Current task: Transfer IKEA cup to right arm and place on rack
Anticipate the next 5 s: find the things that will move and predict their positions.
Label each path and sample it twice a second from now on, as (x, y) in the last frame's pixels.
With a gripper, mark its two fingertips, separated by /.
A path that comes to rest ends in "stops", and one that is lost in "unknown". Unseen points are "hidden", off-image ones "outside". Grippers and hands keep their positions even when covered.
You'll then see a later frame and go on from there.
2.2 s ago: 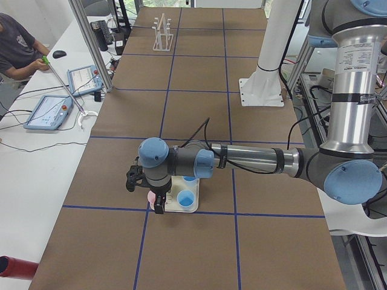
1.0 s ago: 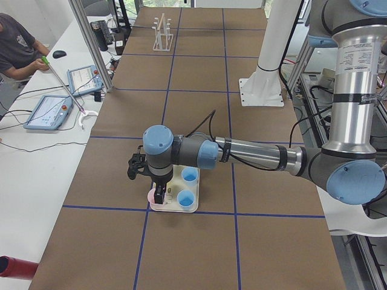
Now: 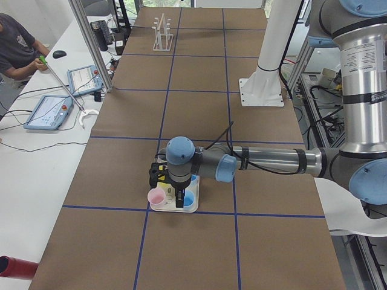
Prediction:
light blue cup: (186, 200) (186, 200) (186, 200) (186, 200) (186, 200) (186, 200) (185, 199) (184, 192) (182, 183) (179, 174) (172, 152)
robot's left gripper: (179, 203)/(181, 182) (187, 210)/(187, 190) (186, 212)/(186, 194) (186, 214)/(187, 196) (187, 213)/(187, 198) (186, 212)/(187, 200) (186, 208)/(186, 204) (184, 201)/(184, 201) (179, 198)/(179, 198) (181, 179)/(181, 178) (169, 150)/(169, 150)
robot's right gripper: (182, 2)/outside (182, 3)/(181, 0) (181, 4)/(180, 1) (181, 4)/(180, 1) (181, 5)/(180, 2) (181, 5)/(180, 2) (181, 5)/(180, 2) (180, 5)/(179, 2) (179, 4)/(178, 1) (179, 4)/(178, 1) (174, 8)/(175, 5)

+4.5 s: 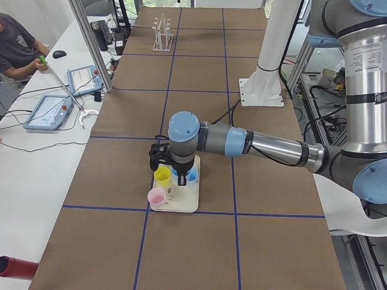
light blue cup: (180, 175) (172, 153) (165, 132) (159, 116) (157, 106) (154, 97) (157, 87) (162, 77) (168, 68) (174, 58) (178, 52)
robot's left gripper: (181, 180)/(181, 179) (169, 151)/(169, 151) (165, 132)/(165, 132) (163, 120)/(163, 120) (155, 119)/(155, 118) (157, 105)/(156, 104) (164, 94)/(164, 94) (170, 79)/(170, 78) (177, 68)/(177, 68) (183, 60)/(183, 60) (183, 57)/(183, 57)
robot's right gripper: (179, 4)/(178, 1) (175, 8)/(175, 5) (170, 24)/(171, 21) (170, 41)/(173, 40) (172, 49)/(176, 51) (172, 44)/(176, 51) (174, 41)/(179, 51) stops

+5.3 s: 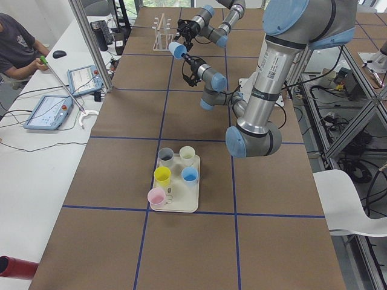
light blue cup: (177, 50) (179, 49) (180, 49) (181, 48) (182, 48) (182, 48) (182, 48) (181, 48) (178, 46) (171, 42) (156, 32)
robot's left gripper: (183, 55)/(183, 55) (184, 55)/(184, 55) (186, 54)/(186, 54) (188, 54)/(188, 54) (188, 54)/(188, 53) (188, 54)/(188, 54) (187, 53)/(187, 53) (189, 57)/(185, 53) (191, 61)/(184, 52) (191, 62)/(185, 52) (185, 65)/(180, 50)
robot's right gripper: (175, 41)/(180, 53) (175, 41)/(180, 54) (174, 42)/(179, 55) (174, 42)/(179, 55) (174, 43)/(179, 55) (174, 43)/(179, 55) (174, 43)/(179, 55) (174, 45)/(178, 54) (172, 43)/(175, 52) (159, 35)/(162, 43) (145, 28)/(148, 33)

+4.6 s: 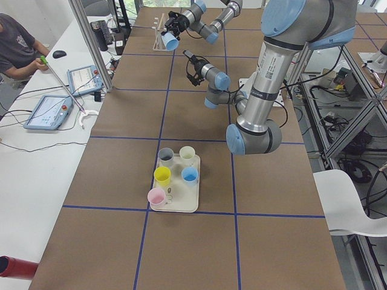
light blue cup: (170, 41) (152, 29) (147, 20) (150, 12) (152, 5) (154, 7) (155, 12) (155, 14) (156, 15) (156, 16) (156, 19)
robot's left gripper: (191, 63)/(185, 51) (183, 64)/(178, 49) (181, 66)/(177, 49) (180, 70)/(176, 54) stops
robot's right gripper: (156, 33)/(159, 41) (142, 25)/(145, 30) (138, 10)/(141, 11) outside (147, 1)/outside (146, 7)/(149, 1) (148, 11)/(151, 6) (149, 14)/(152, 8) (150, 15)/(153, 9) stops

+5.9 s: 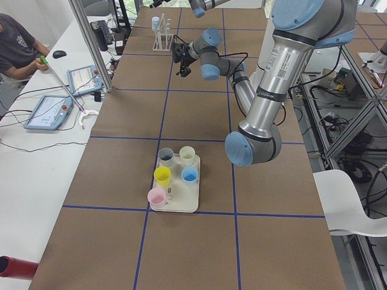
robot's left gripper: (177, 74)/(174, 58) (168, 85)/(166, 70) (165, 111)/(165, 96) (167, 145)/(169, 128) (168, 180)/(172, 162) (171, 192)/(172, 173) (167, 202)/(168, 182) (160, 211)/(162, 192) (153, 214)/(154, 194) stops
robot's right gripper: (150, 8)/(153, 3) (157, 4)/(160, 1) (161, 11)/(165, 12) (167, 24)/(172, 27) (173, 34)/(177, 37) (175, 37)/(179, 40) stops

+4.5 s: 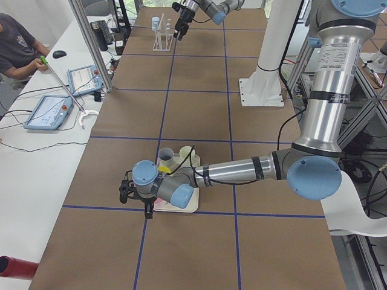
pink cup: (157, 198) (157, 198) (157, 198) (157, 198) (157, 197) (156, 197) (156, 197) (149, 183) (143, 165) (149, 134) (155, 104)
robot's left gripper: (150, 213)/(152, 195) (152, 214)/(153, 196) (153, 214)/(154, 197) (155, 214)/(156, 197) (157, 212)/(158, 197) (158, 209)/(158, 200) (157, 204)/(157, 203) (148, 197)/(148, 197) (145, 169)/(145, 168) (153, 132)/(153, 132) (160, 103)/(160, 102)

